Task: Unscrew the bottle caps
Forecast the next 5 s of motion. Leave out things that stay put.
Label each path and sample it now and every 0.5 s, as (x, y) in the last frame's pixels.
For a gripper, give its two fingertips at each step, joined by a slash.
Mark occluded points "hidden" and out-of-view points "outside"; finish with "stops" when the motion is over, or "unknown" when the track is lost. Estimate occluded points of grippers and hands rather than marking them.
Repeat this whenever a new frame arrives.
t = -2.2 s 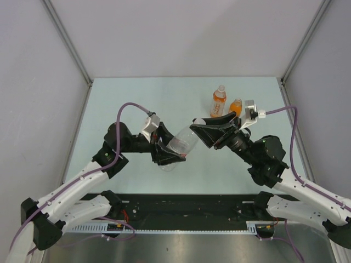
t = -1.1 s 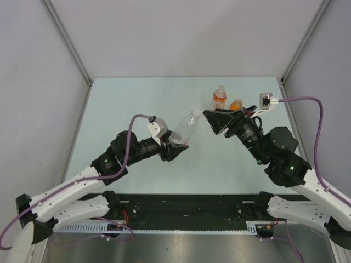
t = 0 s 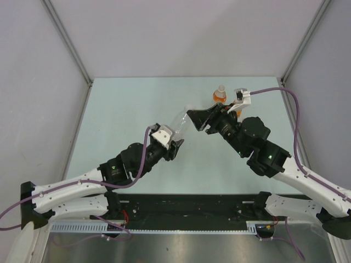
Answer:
clear plastic bottle: (179, 127) (180, 130) (180, 130) (183, 141) (186, 158) (184, 174) (184, 175) (187, 157) (183, 134) (181, 124) (186, 127)
translucent white bottle cap: (189, 108) (191, 112) (191, 113) (198, 118) (201, 135) (206, 158) (208, 162) (208, 138) (197, 111) (192, 105) hidden
robot's left gripper: (173, 131)/(183, 139) (175, 133)/(185, 142) (175, 134)/(185, 142) (186, 141)/(191, 153) (195, 165)/(189, 178) (190, 181)/(180, 190) (189, 183)/(179, 192) (195, 167)/(188, 179) (182, 128)/(188, 138) (177, 130)/(187, 139) (178, 132)/(188, 141)
robot's right gripper: (189, 111)/(199, 111) (187, 109)/(196, 109) (189, 109)/(195, 109) (194, 115)/(198, 112) (196, 141)/(195, 132) (205, 166)/(200, 156) (205, 169)/(200, 159) (208, 163)/(200, 137) (208, 134)/(214, 116) (202, 111)/(213, 105) (196, 107)/(206, 105)

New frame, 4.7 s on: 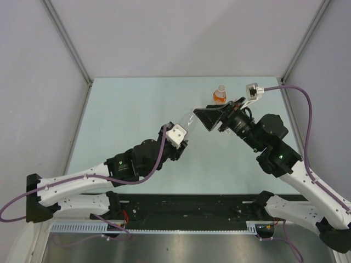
clear plastic bottle: (185, 127) (186, 127) (188, 136) (189, 151) (189, 172) (189, 179) (188, 175) (187, 171) (180, 146) (166, 134) (164, 135)
translucent white bottle cap: (196, 111) hidden hidden (206, 130) (211, 154) (216, 164) (222, 159) (229, 152) (227, 131) (211, 137) hidden
robot's left gripper: (177, 132)/(187, 140) (179, 132)/(189, 141) (180, 133)/(189, 142) (193, 151)/(195, 164) (195, 179)/(187, 191) (195, 186)/(185, 196) (196, 183)/(186, 193) (193, 175)/(185, 187) (184, 146)/(186, 158) (165, 134)/(173, 142) (164, 137)/(172, 145)
robot's right gripper: (196, 109)/(207, 106) (194, 107)/(204, 105) (196, 108)/(200, 107) (200, 127)/(202, 120) (207, 158)/(204, 148) (212, 169)/(208, 159) (216, 170)/(211, 160) (225, 163)/(222, 152) (220, 109)/(226, 107) (210, 125)/(216, 125) (203, 134)/(208, 134)

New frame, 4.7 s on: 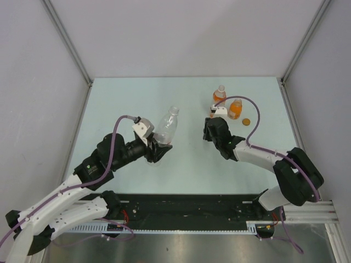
clear plastic bottle: (164, 135) (164, 136) (165, 137) (165, 137) (166, 137) (171, 137) (175, 142) (177, 140) (183, 127) (188, 113) (191, 106)
robot's left gripper: (164, 137)/(172, 145) (164, 138)/(172, 147) (164, 139)/(172, 148) (164, 140)/(172, 148) (162, 137)/(170, 144) (171, 139)/(178, 148) (177, 143)/(182, 153) (177, 144)/(182, 154) (173, 140)/(183, 155) (144, 128)/(163, 141) (137, 132)/(156, 143)
robot's right gripper: (205, 130)/(211, 130) (202, 136)/(208, 136) (201, 135)/(206, 135) (198, 136)/(208, 136) (192, 119)/(205, 118) (194, 113)/(202, 110) (183, 122)/(189, 117) (183, 124)/(186, 122) (184, 125)/(187, 122) (197, 105)/(203, 104) (188, 98)/(195, 97)

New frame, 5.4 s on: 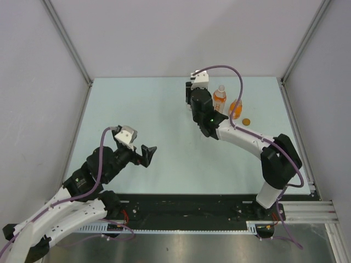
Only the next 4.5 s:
robot's left gripper: (137, 136)/(156, 146) (138, 136)/(156, 147) (138, 136)/(157, 147) (139, 137)/(158, 148) (140, 137)/(158, 148) (140, 137)/(158, 148) (140, 137)/(158, 148) (140, 137)/(158, 148) (152, 137)/(170, 144) unknown
robot's right gripper: (190, 87)/(198, 87) (192, 90)/(198, 90) (191, 91)/(198, 91) (189, 93)/(199, 93) (188, 94)/(200, 93) (189, 95)/(200, 95) (188, 96)/(199, 95) (188, 116)/(201, 113) (218, 140)/(231, 139) unknown

